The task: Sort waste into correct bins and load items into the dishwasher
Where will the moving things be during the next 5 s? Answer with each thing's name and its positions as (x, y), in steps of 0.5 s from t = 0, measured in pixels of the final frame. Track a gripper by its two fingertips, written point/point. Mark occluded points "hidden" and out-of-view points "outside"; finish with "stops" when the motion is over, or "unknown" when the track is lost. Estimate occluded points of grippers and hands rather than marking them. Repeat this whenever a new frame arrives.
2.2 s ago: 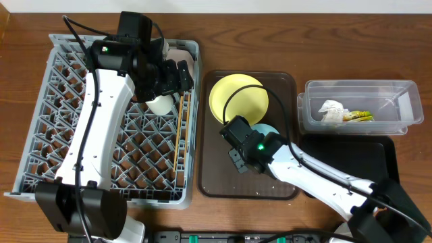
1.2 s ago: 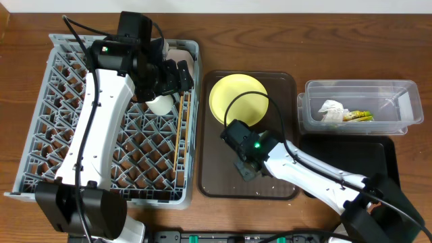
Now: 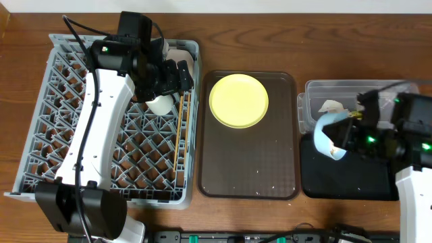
light blue bowl: (331, 136) (340, 150) (353, 149) (361, 147) (361, 146) (362, 146) (314, 132) (270, 144) (252, 159) (247, 161) (247, 161)
rice and food scraps: (334, 148) (344, 169) (350, 176) stops
robot's right gripper: (324, 129)/(324, 129) (344, 144)/(344, 144) (363, 151)/(363, 151) (366, 147)/(366, 147) (369, 145)/(369, 145) (372, 144)/(372, 144) (328, 116)/(328, 116) (247, 151)/(247, 151) (236, 164)/(241, 162) (242, 135)/(275, 127) (264, 122)/(300, 119)

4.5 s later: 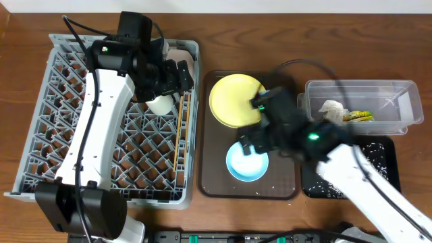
light blue bowl: (247, 161) (247, 161) (247, 161) (247, 161) (247, 161) (247, 161) (252, 158) (253, 158) (254, 158) (254, 159) (214, 102)
robot's left gripper: (167, 80)/(198, 73) (168, 73)/(199, 66) (212, 90)/(244, 90) (186, 87)/(221, 83) (51, 150)/(94, 121) (46, 158)/(89, 128) stops
robot's right gripper: (236, 140)/(268, 131) (264, 122)/(300, 119) (264, 122)/(300, 119) (264, 122)/(300, 119) (259, 112)/(294, 109) (215, 161)/(223, 157) (220, 169)/(227, 165) (226, 162)/(237, 155) (236, 170)/(241, 167) (239, 173)/(239, 173) (206, 109)/(206, 109)

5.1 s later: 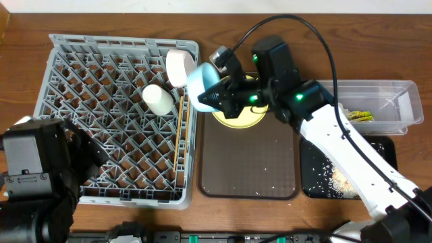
light blue bowl: (204, 87) (142, 134) (124, 148) (132, 162) (140, 153) (154, 153) stops
robot's right gripper: (197, 98)/(197, 98) (149, 150)/(149, 150) (127, 156)/(127, 156) (130, 163)/(130, 163) (143, 145)/(145, 145) (166, 124)/(168, 126) (207, 70)/(208, 81) (227, 57)/(238, 74) (229, 63)/(260, 65) (236, 95)/(249, 93) (244, 117)/(245, 117)

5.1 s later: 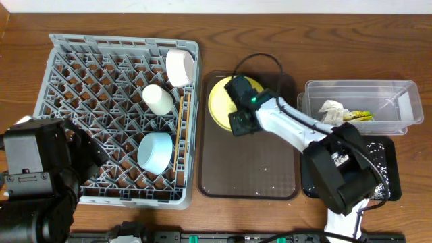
yellow plate: (238, 103) (240, 122) (242, 123) (242, 123) (242, 110) (209, 68) (172, 59) (146, 82) (119, 104) (115, 112) (115, 115)
robot's right gripper: (244, 126)/(245, 126) (260, 139)/(260, 139) (224, 134)/(234, 129) (213, 148)/(225, 139) (226, 141)/(226, 141) (206, 58)/(206, 58) (135, 69)/(135, 69) (118, 95)/(118, 95) (116, 94)/(118, 94) (112, 89)/(119, 87) (170, 76)/(193, 85)

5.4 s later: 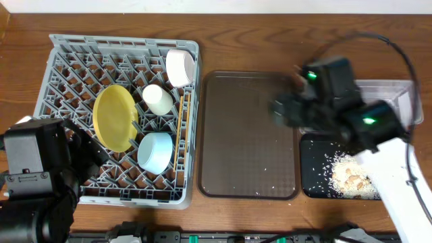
robot's left gripper: (46, 158)/(89, 128) (46, 158)/(89, 128) (46, 158)/(89, 128) (46, 158)/(89, 128) (46, 158)/(89, 128) (46, 158)/(89, 128) (46, 158)/(89, 128) (46, 158)/(89, 128) (45, 165)/(88, 135) (70, 189)/(105, 164) (77, 122)/(112, 119)
robot's right gripper: (273, 108)/(309, 112) (307, 141)/(347, 146) (307, 133)/(347, 135) (317, 123)/(360, 117) (325, 131)/(368, 127) (313, 137)/(351, 132) (310, 141)/(346, 136) stops

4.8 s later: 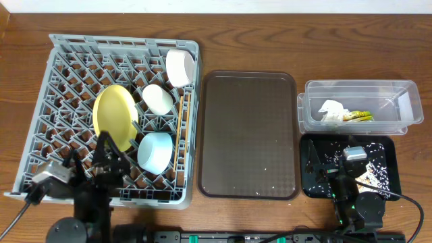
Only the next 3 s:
robot's left gripper: (73, 139)/(107, 126) (94, 125)/(126, 124) (109, 133)/(137, 126) (111, 136)/(144, 130) stops

